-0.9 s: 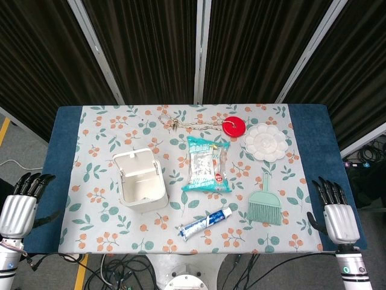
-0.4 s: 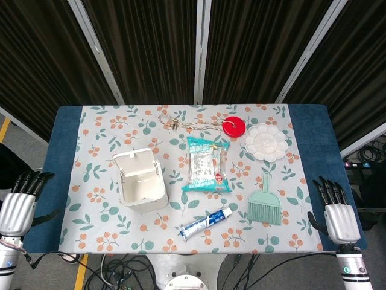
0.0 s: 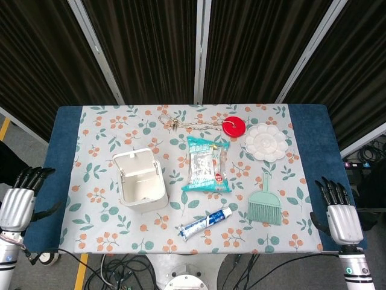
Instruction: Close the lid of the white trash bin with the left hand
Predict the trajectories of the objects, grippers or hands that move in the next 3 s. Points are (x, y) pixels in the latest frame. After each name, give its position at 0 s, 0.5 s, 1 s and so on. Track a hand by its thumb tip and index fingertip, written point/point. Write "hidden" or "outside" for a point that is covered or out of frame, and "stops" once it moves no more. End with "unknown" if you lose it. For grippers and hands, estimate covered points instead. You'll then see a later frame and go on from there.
white trash bin lid: (134, 163) (134, 163) (134, 163) (135, 167) (138, 175) (141, 182) (141, 183)
left robot hand: (60, 202)/(55, 170) (84, 178)/(82, 145) (113, 172)/(122, 149) (119, 178)/(132, 159) (124, 198)/(134, 174) (133, 221)/(138, 186) (133, 224)/(139, 188)

